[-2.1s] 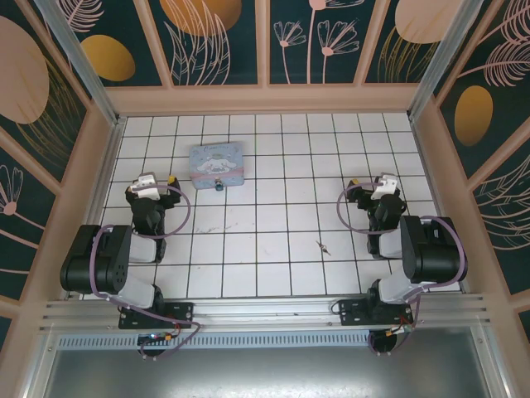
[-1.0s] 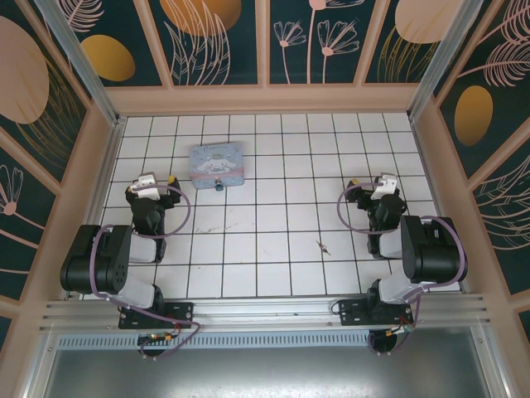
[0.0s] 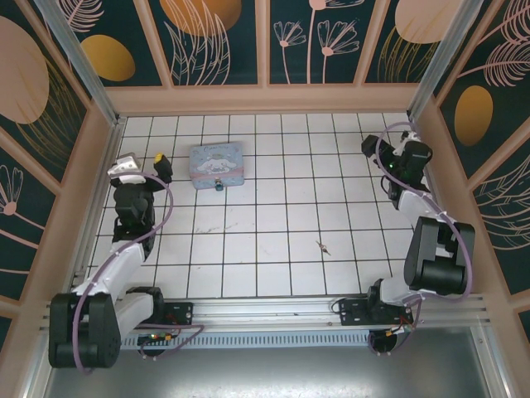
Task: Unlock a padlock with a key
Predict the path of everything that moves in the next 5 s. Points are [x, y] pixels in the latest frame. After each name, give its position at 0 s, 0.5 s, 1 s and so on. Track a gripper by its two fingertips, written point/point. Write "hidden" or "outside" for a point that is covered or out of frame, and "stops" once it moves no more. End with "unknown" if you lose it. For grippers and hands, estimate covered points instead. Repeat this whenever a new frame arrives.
small metal keys on a ring: [323, 248] [323, 248] [323, 248] [323, 248] hidden hidden hidden hidden hidden hidden [264, 182]
robot's left gripper: [125, 163]/[155, 152] [136, 168]/[161, 156] [143, 166]/[166, 152] [158, 168]/[177, 153] [162, 167]/[181, 152] [162, 165]/[181, 150] [163, 167]/[182, 151] [165, 169]/[183, 153] [185, 181]/[199, 165] [214, 184]/[216, 165] [240, 187]/[235, 166]
robot's right gripper: [367, 138]/[388, 150] [329, 183]/[347, 188] [314, 229]/[328, 232] [313, 239]/[326, 241] [312, 243]/[322, 244] [317, 244]/[320, 244] [313, 242]/[313, 242] [307, 237]/[307, 237] [299, 225]/[299, 225] [278, 190]/[278, 190] [267, 174]/[267, 174]

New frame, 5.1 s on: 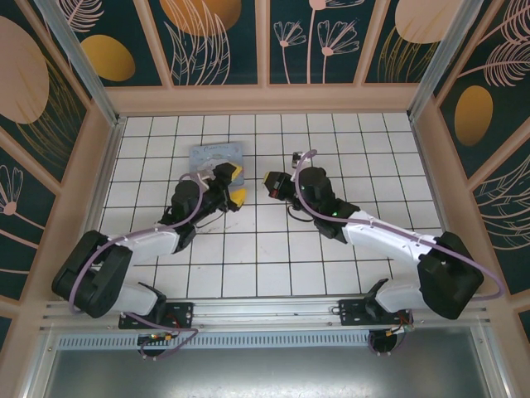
small metal keys on a ring: [264, 182] [261, 182] [259, 181] [258, 181] [259, 180] [259, 180] [260, 176] [261, 172] stops
robot's left gripper: [245, 186]/[240, 165] [257, 180]/[250, 161] [261, 182]/[254, 163] [260, 179]/[254, 166] [258, 176]/[255, 168] [257, 175]/[256, 171] [257, 174]/[257, 174] [256, 157]/[256, 157] stops
robot's right gripper: [265, 174]/[265, 174] [263, 175]/[263, 175] [260, 173]/[260, 173] [259, 172]/[259, 172] [261, 173]/[261, 173] [261, 172]/[261, 173] [263, 173]/[267, 174] [287, 166]/[301, 172] [277, 173]/[280, 172] [271, 173]/[273, 172] [264, 172]/[266, 171]

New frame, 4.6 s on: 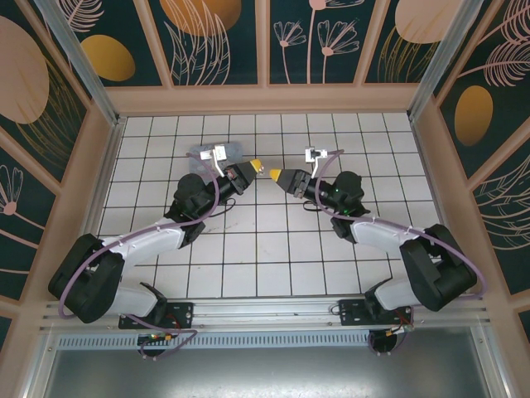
small metal keys on a ring: [261, 171] [261, 172] [262, 173] [261, 172] [261, 172] [262, 175] [259, 185] [256, 188] [255, 188] [253, 186] [249, 181]
robot's left gripper: [258, 158]/[258, 158] [259, 159]/[259, 159] [260, 160]/[260, 160] [260, 160]/[260, 160] [257, 162]/[261, 160] [248, 165]/[255, 153] [252, 176]/[256, 161] [252, 181]/[254, 171] [253, 180]/[255, 174] [254, 177]/[254, 176] [251, 172]/[251, 171]
robot's right gripper: [270, 172]/[272, 171] [264, 172]/[266, 171] [264, 171]/[265, 170] [263, 169]/[263, 169] [260, 169]/[260, 169] [265, 176]/[265, 176] [259, 187]/[259, 187] [258, 186]/[258, 186] [257, 185]/[257, 185] [256, 186]/[256, 186] [261, 172]/[290, 162]

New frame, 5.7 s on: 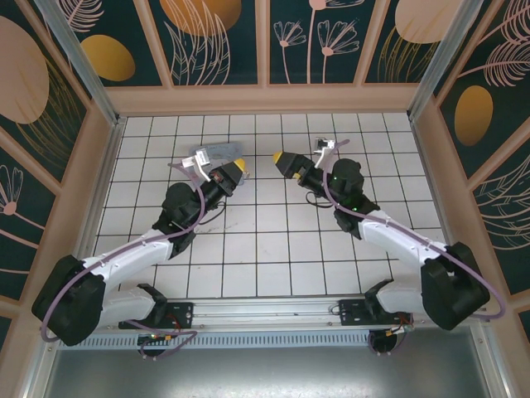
small metal keys on a ring: [244, 173] [242, 170] [241, 167] [241, 167] [241, 168] [241, 168] [240, 169] [244, 167] [255, 158] [266, 150] [274, 152]
robot's left gripper: [241, 158]/[241, 158] [236, 155]/[236, 155] [236, 154]/[236, 153] [236, 154]/[236, 154] [236, 155]/[236, 155] [236, 155]/[236, 155] [234, 156]/[234, 156] [233, 160]/[233, 160] [209, 149]/[220, 138] [186, 135]/[206, 119] [181, 137]/[203, 125]
robot's right gripper: [274, 155]/[286, 159] [263, 158]/[265, 160] [251, 166]/[252, 168] [246, 165]/[247, 167] [243, 165]/[243, 166] [240, 167]/[240, 168] [240, 167]/[240, 167] [241, 169]/[241, 169] [253, 159]/[253, 159] [266, 141]/[266, 142] [277, 147]/[277, 147]

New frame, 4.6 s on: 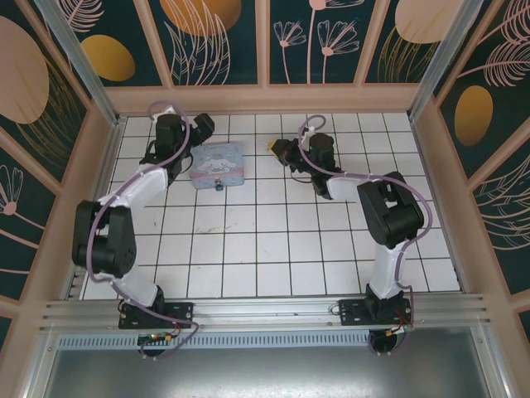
small metal keys on a ring: [268, 148] [276, 153] [283, 158] [292, 166] [298, 173] [293, 174] [287, 176] [287, 176] [286, 175] [281, 174] [280, 176]
light blue cartoon tin box: [217, 165] [226, 170] [234, 174] [263, 186] [268, 190] [268, 190] [268, 190] [267, 187] [266, 185] stops
small teal padlock: [219, 186] [228, 190] [237, 195] [263, 206] [271, 211] hidden hidden [267, 208] stops
robot's left gripper: [184, 132]/[205, 116] [185, 139]/[206, 128] [209, 154]/[226, 143] [239, 157]/[254, 148] [228, 165]/[244, 154] [243, 205]/[259, 200] [262, 211]/[277, 208] [264, 208]/[280, 208] [259, 206]/[277, 208] stops
robot's right gripper: [269, 144]/[269, 144] [280, 150]/[280, 150] [286, 154]/[286, 154] [296, 164]/[296, 164] [300, 169]/[300, 170] [295, 173]/[295, 173] [289, 172]/[290, 172] [288, 173]/[288, 173] [287, 172]/[287, 172] [282, 171]/[282, 171] [282, 173]/[282, 173]

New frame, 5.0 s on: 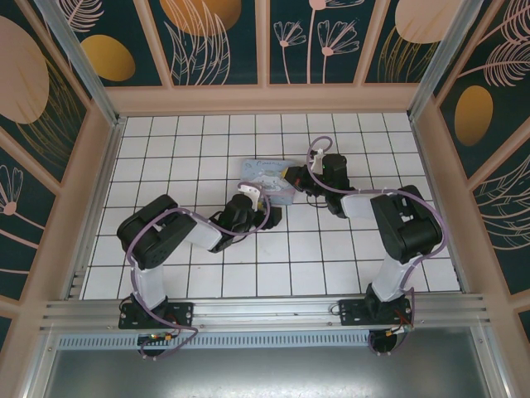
small metal keys on a ring: [280, 176] [279, 177] [279, 177] [279, 177] [278, 177] [278, 175] [277, 173] [291, 194] [300, 222] [293, 225] [287, 222]
light blue cartoon tin box: [268, 182] [270, 180] [272, 180] [274, 179] [274, 179] [274, 180] [276, 181] [274, 190] [275, 193] stops
small teal padlock: [267, 204] [270, 201] [273, 201] [274, 200] [274, 199] [276, 200] [279, 200] [275, 209] stops
robot's left gripper: [262, 202]/[280, 206] [270, 200]/[288, 204] [276, 200]/[293, 203] [277, 200]/[293, 201] [278, 199]/[287, 198] [281, 199]/[284, 199] [282, 200]/[284, 199] [277, 210]/[278, 210] stops
robot's right gripper: [282, 172]/[282, 172] [281, 173]/[281, 173] [281, 174]/[281, 174] [281, 174]/[281, 174] [281, 174]/[281, 174] [279, 174]/[279, 174] [279, 172]/[279, 172] [292, 187]/[292, 187] [301, 219]/[301, 219] [295, 221]/[295, 221] [290, 220]/[290, 220]

